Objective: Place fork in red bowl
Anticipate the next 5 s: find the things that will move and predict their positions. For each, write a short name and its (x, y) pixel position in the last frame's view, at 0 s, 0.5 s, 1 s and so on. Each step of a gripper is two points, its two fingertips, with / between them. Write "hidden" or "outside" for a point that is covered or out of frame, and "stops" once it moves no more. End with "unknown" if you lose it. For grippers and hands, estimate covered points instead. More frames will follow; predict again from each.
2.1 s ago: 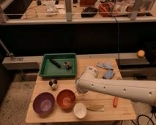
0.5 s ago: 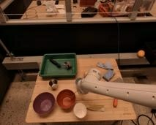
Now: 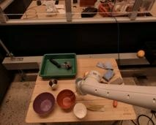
metal fork: (79, 91) (72, 93) (68, 97) (66, 98) (68, 99) (70, 100) stops
robot's right gripper: (76, 92)/(76, 91) (73, 93)/(72, 92) (70, 96)/(68, 94) (72, 102)/(62, 92) (73, 103)/(60, 92) (73, 103)/(60, 91) (73, 103)/(60, 90) (72, 103)/(60, 89) (73, 101)/(60, 88) (74, 100)/(60, 88) (74, 100)/(61, 89)

